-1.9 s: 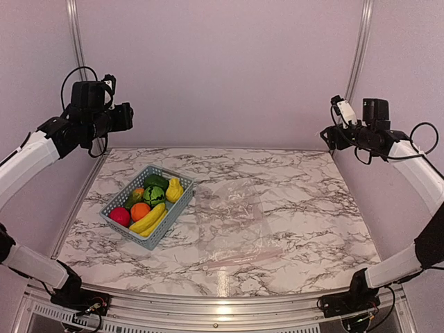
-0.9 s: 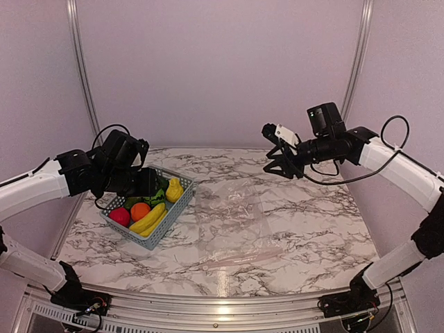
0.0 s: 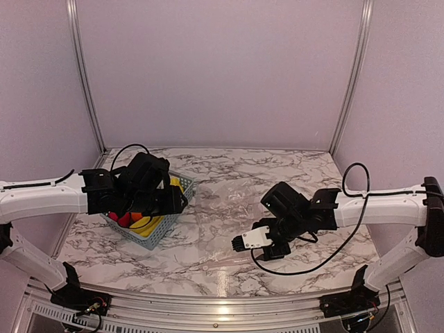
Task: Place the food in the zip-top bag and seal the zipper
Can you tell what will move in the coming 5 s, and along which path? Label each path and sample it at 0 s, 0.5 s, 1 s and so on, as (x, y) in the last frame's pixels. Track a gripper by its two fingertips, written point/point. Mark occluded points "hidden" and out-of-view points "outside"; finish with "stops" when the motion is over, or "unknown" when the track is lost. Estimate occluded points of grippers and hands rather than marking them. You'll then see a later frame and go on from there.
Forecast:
clear zip-top bag: (233, 223) (233, 223) (238, 206) (236, 201) (234, 203) (233, 201) (229, 196) (242, 155) (238, 157) (236, 156) (234, 153)
robot's left gripper: (172, 205)/(187, 202) (171, 198)/(187, 195) (184, 174)/(201, 170) (181, 151)/(200, 145) (178, 155)/(197, 148) (173, 161)/(193, 155) (171, 158)/(190, 151) (186, 155)/(204, 148) (221, 150)/(235, 144) (229, 152)/(238, 148) (221, 159)/(231, 154)
robot's right gripper: (256, 259)/(251, 239) (252, 258)/(250, 252) (257, 212)/(257, 212) (272, 179)/(273, 176) (276, 234)/(274, 220) (269, 234)/(265, 219) (261, 214)/(261, 214) (267, 159)/(267, 159) (251, 159)/(251, 159) (248, 157)/(248, 157) (250, 152)/(250, 152)

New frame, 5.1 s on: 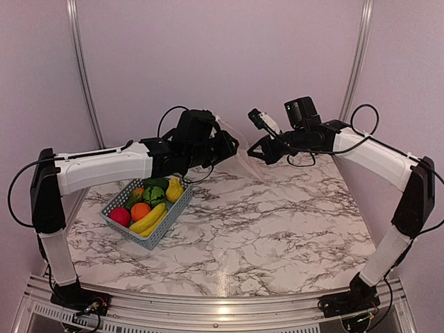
clear zip-top bag: (234, 153) (236, 153) (236, 149) (244, 145) (255, 139) (270, 138) (289, 140) (271, 169) (268, 169) (272, 170) (275, 171)
robot's left gripper: (227, 149)/(237, 144) (229, 150)/(231, 149) (235, 147)/(235, 147) (237, 148)/(237, 148) (236, 151)/(236, 151) (197, 140)/(220, 139) (171, 161)/(189, 158) (173, 169)/(193, 166) (149, 188)/(169, 186) (162, 183)/(179, 181) (167, 184)/(179, 182)
robot's right gripper: (249, 153)/(249, 153) (248, 150)/(248, 150) (241, 146)/(250, 141) (258, 129)/(258, 129) (266, 126)/(266, 126) (285, 124)/(285, 124) (300, 135)/(300, 135) (271, 174)/(271, 174) (269, 173)/(269, 173) (274, 172)/(274, 172) (278, 171)/(278, 171)

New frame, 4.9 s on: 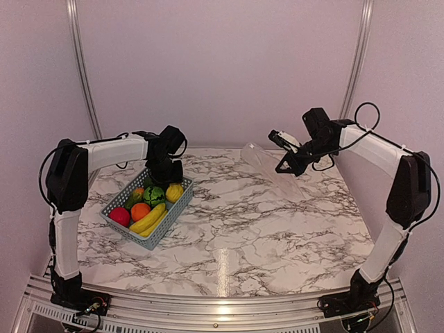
clear zip-top bag: (275, 171) (277, 170) (263, 163) (255, 165) (255, 165) (255, 158) (259, 167) (260, 164) (250, 156) (249, 154) (251, 153)
yellow pear: (174, 190) (174, 189) (192, 137) (236, 132) (252, 144) (247, 156) (240, 150) (248, 156) (257, 181) stops
robot's left gripper: (167, 184)/(179, 182) (169, 181)/(176, 180) (184, 130)/(191, 127) (232, 120)/(238, 117) (244, 136)/(250, 134) (238, 151)/(244, 148) (229, 144)/(236, 139) (236, 149)/(247, 142) (219, 137)/(228, 131) (226, 158)/(234, 154) (235, 146)/(235, 146)
robot's right gripper: (278, 170)/(278, 170) (279, 167)/(279, 167) (266, 159)/(266, 159) (255, 164)/(255, 164) (254, 161)/(254, 161) (256, 153)/(256, 153) (255, 149)/(255, 149) (253, 147)/(253, 147) (252, 147)/(252, 147) (250, 145)/(250, 145) (257, 141)/(257, 141)

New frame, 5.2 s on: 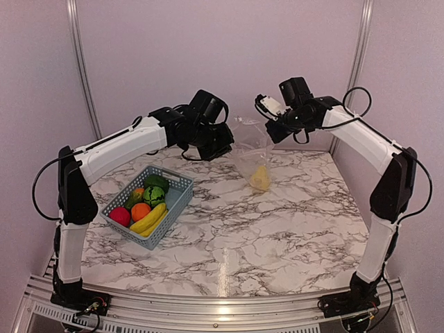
clear zip-top bag: (252, 153) (264, 136) (267, 136) (256, 159) (255, 160) (255, 160) (255, 161) (255, 160) (254, 158) stops
yellow pear: (260, 179) (271, 156) (277, 151) (269, 174) (268, 175) (268, 175) (269, 176) (269, 176) (267, 174) (263, 172) (264, 172)
small striped watermelon: (154, 196) (154, 196) (154, 196) (154, 196) (154, 196) (154, 196) (155, 194) (163, 180) (193, 148) (230, 130) (246, 144)
robot's left gripper: (229, 150)/(229, 150) (237, 133)/(245, 125) (193, 163)/(208, 157) (140, 188)/(164, 184) (138, 190)/(162, 190) (141, 192)/(163, 193) (146, 193)/(165, 193) (147, 177)/(166, 175) (171, 139)/(188, 129) (216, 128)/(231, 119) (239, 142)/(254, 135)
robot's right gripper: (269, 132)/(269, 132) (284, 96)/(284, 96) (270, 132)/(270, 132) (258, 151)/(258, 151) (257, 151)/(257, 151) (257, 152)/(257, 152) (257, 153)/(257, 153) (258, 154)/(258, 154) (258, 154)/(258, 154) (256, 145)/(256, 145) (256, 146)/(256, 146)

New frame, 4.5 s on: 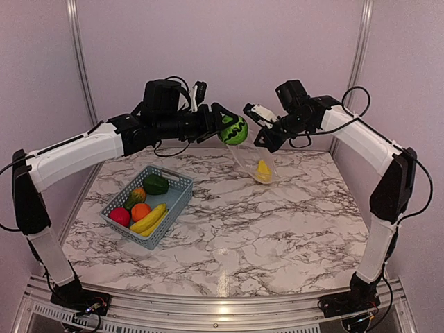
clear zip-top bag: (252, 155) (252, 156) (251, 158) (250, 160) (250, 158) (250, 155) (265, 147) (278, 146) (272, 162) (269, 164) (269, 166)
yellow pear: (263, 171) (264, 172) (263, 180) (263, 187) (263, 187) (264, 187) (270, 173) (283, 167) (289, 186) stops
small striped watermelon: (233, 130) (247, 145) (242, 144) (239, 148) (247, 167) (252, 173) (258, 161) (270, 160) (273, 178) stops
robot's left gripper: (223, 128)/(237, 120) (239, 144)/(255, 137) (227, 144)/(245, 138) (225, 142)/(243, 133) (220, 133)/(245, 122) (193, 115)/(221, 105) (143, 152)/(169, 143) (138, 170)/(163, 167) (135, 195)/(159, 192) (130, 208)/(153, 204) (128, 211)/(149, 207)
robot's right gripper: (255, 145)/(255, 145) (256, 146)/(256, 146) (253, 144)/(253, 144) (250, 139)/(250, 139) (250, 138)/(250, 138) (256, 136)/(256, 136) (279, 117)/(279, 117) (290, 127)/(290, 127) (272, 142)/(272, 142) (269, 147)/(269, 147) (268, 151)/(268, 151)

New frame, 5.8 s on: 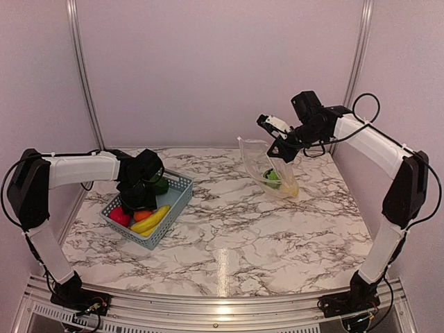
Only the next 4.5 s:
clear zip-top bag: (268, 168) (261, 169) (254, 170) (247, 171) (246, 171) (247, 171) (247, 171) (246, 169) (246, 167) (248, 166)
yellow pear: (289, 187) (285, 187) (280, 186) (273, 187) (271, 187) (269, 188) stops
small striped watermelon: (273, 178) (267, 179) (261, 181) (254, 181) (251, 182) stops
orange: (143, 214) (160, 183) (179, 150) (214, 144) (227, 152) (230, 156) (242, 175) (250, 189) stops
robot's left gripper: (134, 212)/(150, 209) (139, 180)/(156, 177) (163, 145)/(182, 142) (201, 141)/(220, 140) (221, 150)/(239, 152) (217, 154)/(235, 154) (215, 156)/(240, 152) (211, 138)/(241, 131) (208, 153)/(222, 150) (229, 153)/(229, 153)
robot's right gripper: (268, 155)/(268, 155) (266, 157)/(266, 157) (257, 154)/(257, 154) (242, 157)/(242, 157) (241, 155)/(241, 155) (240, 155)/(240, 155) (242, 153)/(242, 153) (245, 150)/(245, 150) (246, 148)/(246, 148) (247, 146)/(247, 146)

